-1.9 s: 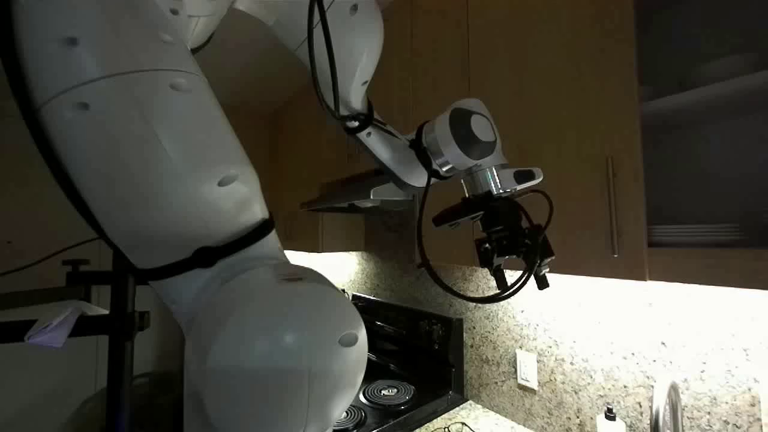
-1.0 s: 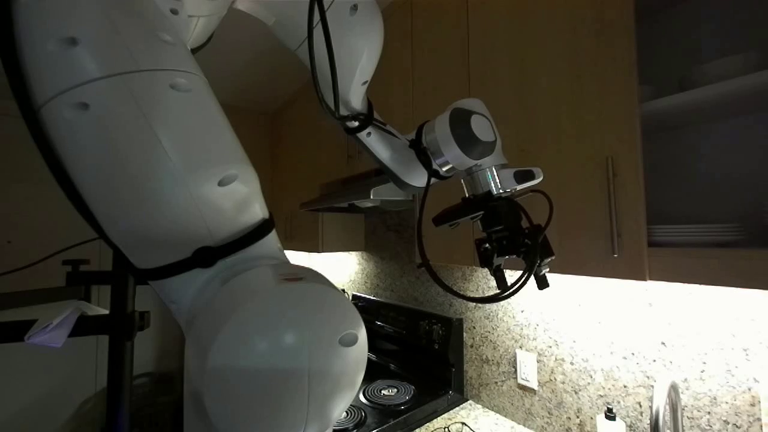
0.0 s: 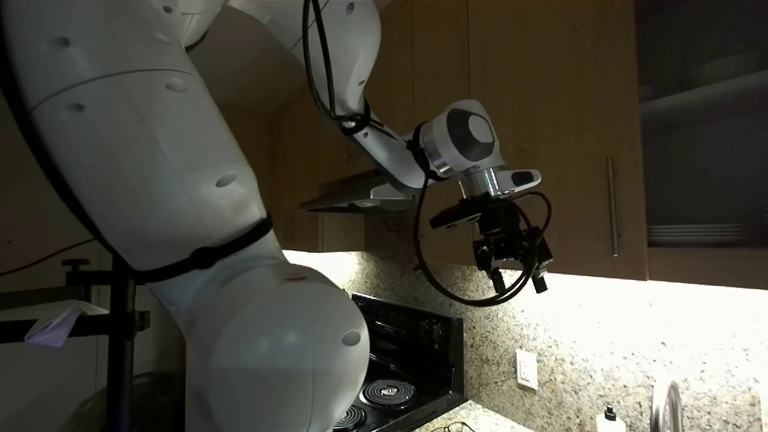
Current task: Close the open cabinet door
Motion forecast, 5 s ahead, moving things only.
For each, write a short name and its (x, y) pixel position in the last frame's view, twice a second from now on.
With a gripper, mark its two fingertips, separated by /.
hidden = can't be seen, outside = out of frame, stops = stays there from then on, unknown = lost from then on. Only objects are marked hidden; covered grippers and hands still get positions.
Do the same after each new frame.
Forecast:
gripper: (541, 291)/(504, 292) (546, 269)/(506, 277) (578, 209)/(529, 222) (667, 115)/(601, 140) outside/(683, 86) outside/(767, 25) outside outside outside outside outside

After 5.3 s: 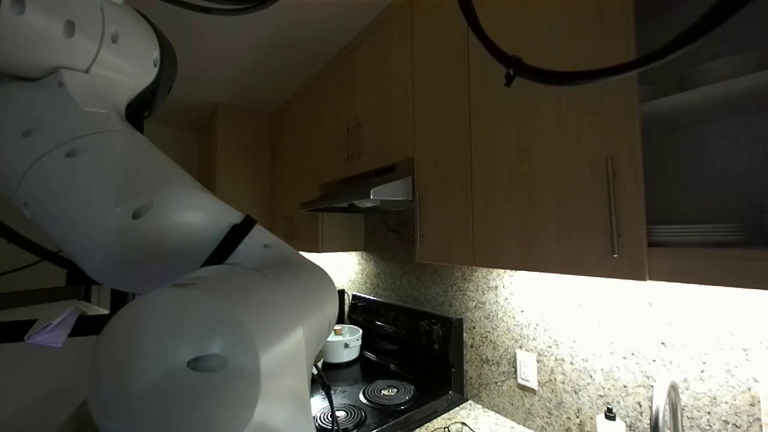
wooden cabinet door with metal handle: hidden hidden (752, 158) (752, 158) (752, 158) (752, 158) (752, 158) (749, 158) (738, 158) (729, 156) (719, 154)
gripper: outside outside (734, 5)/(733, 6) (718, 31)/(717, 31) (715, 33)/(714, 33) (733, 27)/(732, 28) outside outside outside outside outside

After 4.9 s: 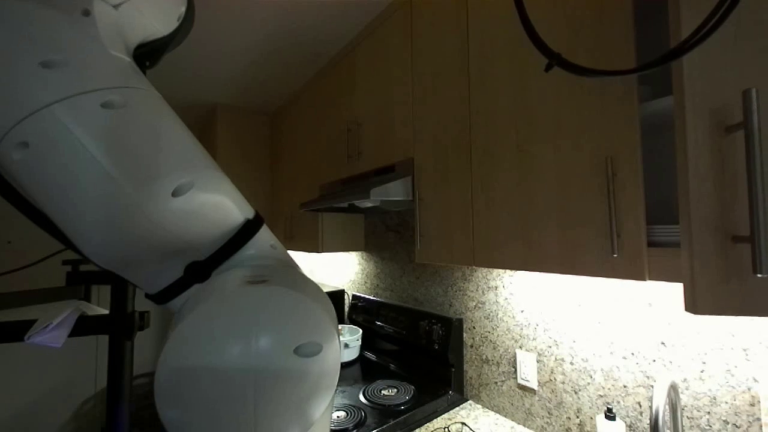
wooden cabinet door with metal handle: (721, 155) (713, 153) (705, 149) (703, 147) stops
gripper: outside outside outside outside outside (679, 44)/(678, 44) (672, 99)/(671, 99) (695, 140)/(685, 143) (711, 162)/(660, 178) (690, 170)/(611, 191) (649, 195)/(577, 209)

